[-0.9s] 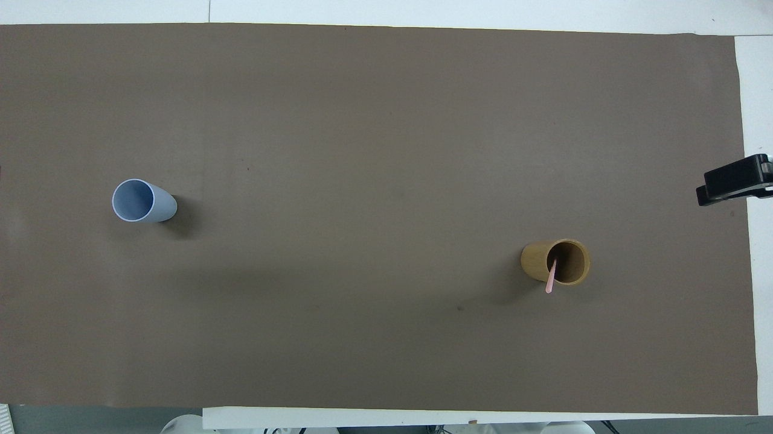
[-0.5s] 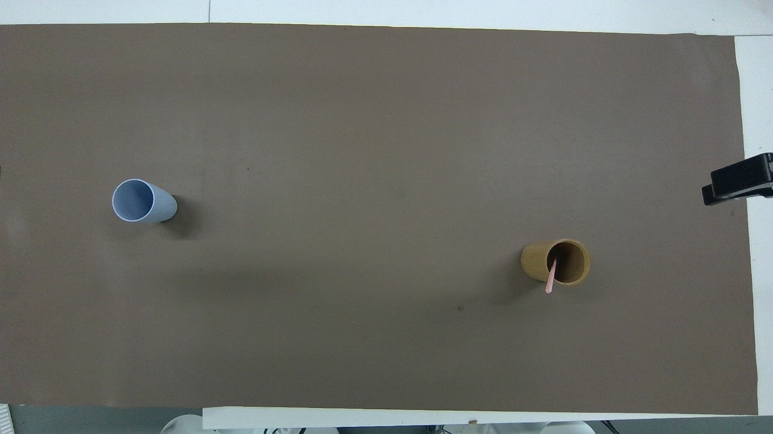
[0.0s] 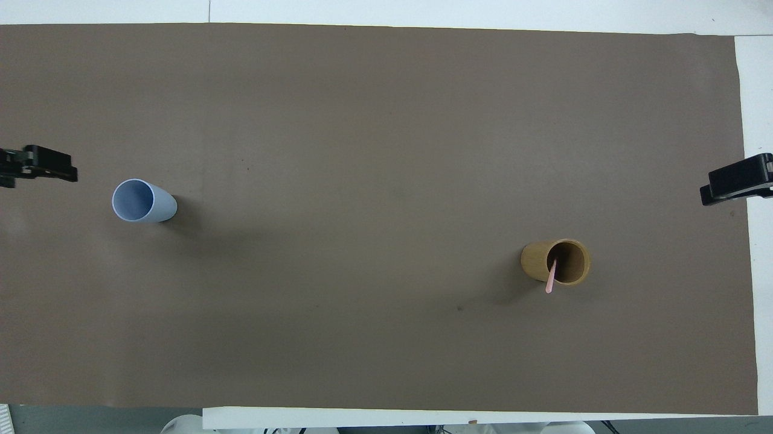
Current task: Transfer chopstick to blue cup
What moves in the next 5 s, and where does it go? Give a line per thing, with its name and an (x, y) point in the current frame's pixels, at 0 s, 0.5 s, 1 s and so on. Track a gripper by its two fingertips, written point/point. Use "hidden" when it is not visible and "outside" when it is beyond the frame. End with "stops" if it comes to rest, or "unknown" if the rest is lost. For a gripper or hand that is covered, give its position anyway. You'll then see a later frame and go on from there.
blue cup: (144, 201) (144, 201) (144, 201) (236, 204) (305, 222) (318, 227) stops
robot's left gripper: (63, 173)/(2, 179) (127, 207)/(79, 213) (123, 207)/(101, 210) (207, 201)/(205, 202) (298, 228)/(294, 229) (311, 218)/(276, 225) (169, 174)/(112, 189) (20, 163)/outside (36, 170)/outside (35, 174)/outside (30, 176)/outside
robot's right gripper: outside/(707, 196) outside/(713, 195) outside/(713, 195) outside/(713, 195) outside/(713, 196) outside/(711, 197) (717, 198)/(651, 195) (599, 221)/(541, 210) (572, 252)/(521, 238) (562, 275)/(520, 264) (557, 281)/(527, 273)

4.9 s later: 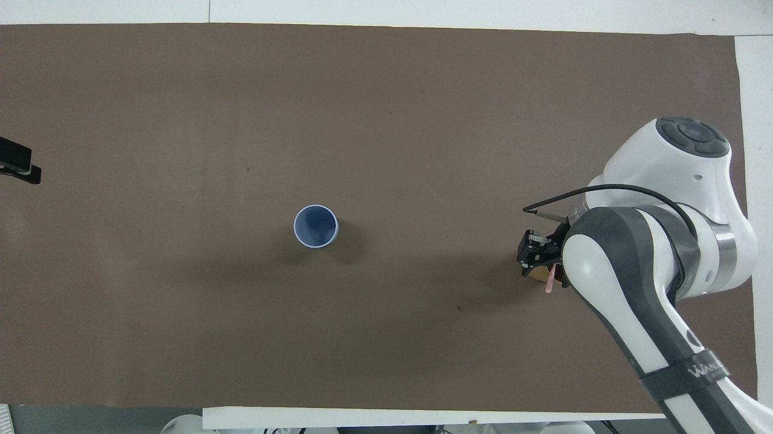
pink chopstick: (552, 275) (553, 277) (561, 280) (568, 279) (494, 258) (346, 226) (277, 224) (286, 239) (296, 244) stops
robot's right gripper: (560, 280)/(524, 269) (552, 284)/(536, 280) (554, 287)/(548, 286) (592, 296)/(585, 295) (503, 269)/(497, 264) (300, 236)/(296, 230) (257, 238)/(254, 231) (274, 248)/(272, 243) (288, 251)/(285, 244) (298, 267)/(278, 220) (428, 194)/(389, 139)

